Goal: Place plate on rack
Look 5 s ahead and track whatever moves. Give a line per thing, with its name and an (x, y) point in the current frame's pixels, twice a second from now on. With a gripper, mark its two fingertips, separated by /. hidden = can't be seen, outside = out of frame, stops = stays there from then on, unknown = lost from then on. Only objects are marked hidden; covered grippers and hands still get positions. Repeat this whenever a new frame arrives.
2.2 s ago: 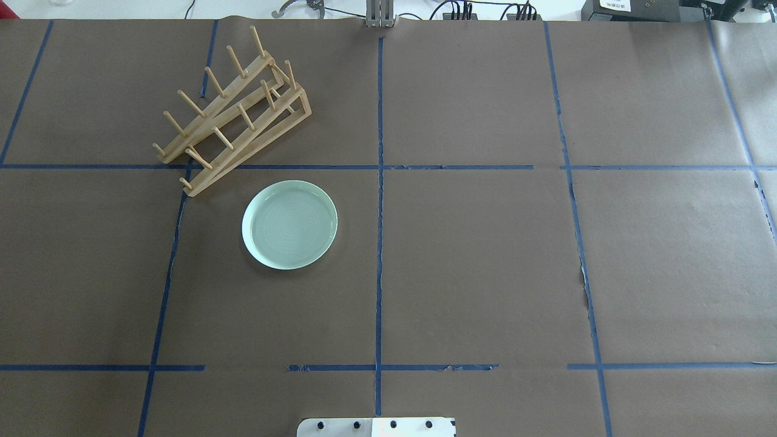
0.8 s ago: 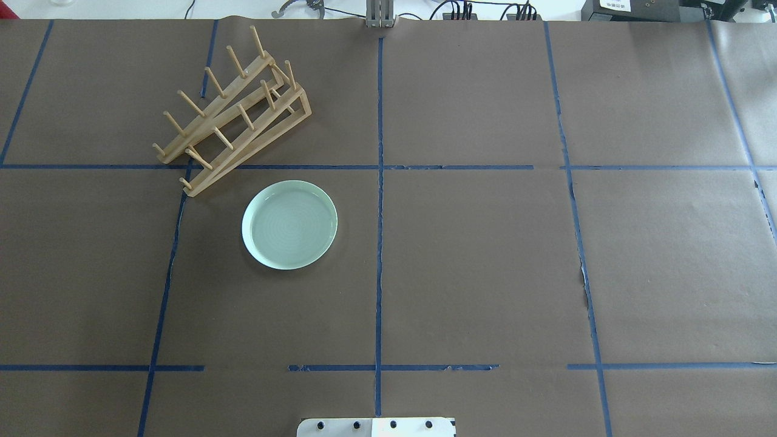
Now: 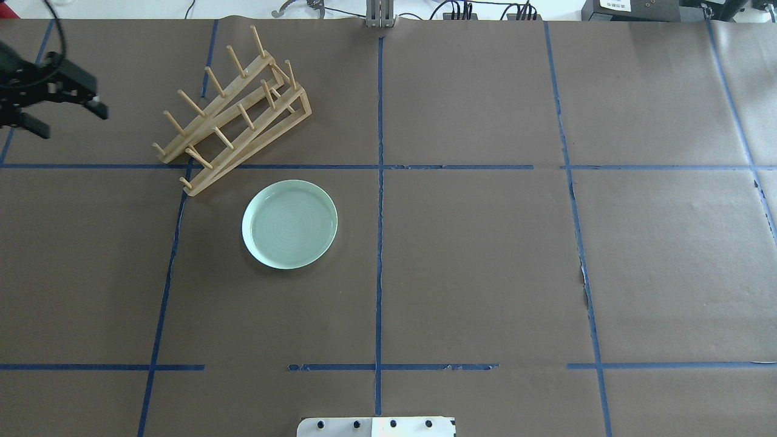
pale green plate: (289, 225) (289, 225) (289, 225) (289, 225) (289, 225) (288, 210) (299, 166) (307, 113) (285, 44) (262, 26) (241, 22)
robot's left gripper: (132, 142)/(186, 123) (255, 188)/(302, 175) (293, 207)/(335, 197) (309, 201)/(345, 193) (313, 200)/(345, 193) (326, 199)/(331, 198) (336, 153)/(337, 152) (330, 61)/(331, 60) outside outside outside

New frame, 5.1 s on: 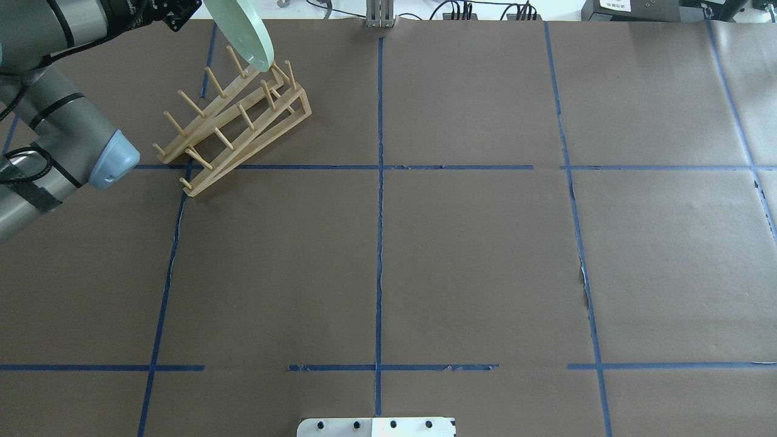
pale green plate: (238, 22) (238, 25) (243, 31) (249, 41) (255, 50) (257, 55) stops
robot's left gripper: outside outside outside outside (252, 12)/(253, 11) (255, 20)/(256, 18) (251, 28)/(258, 11) (227, 44)/(257, 12) (133, 67)/(181, 57) outside/(1, 97) outside

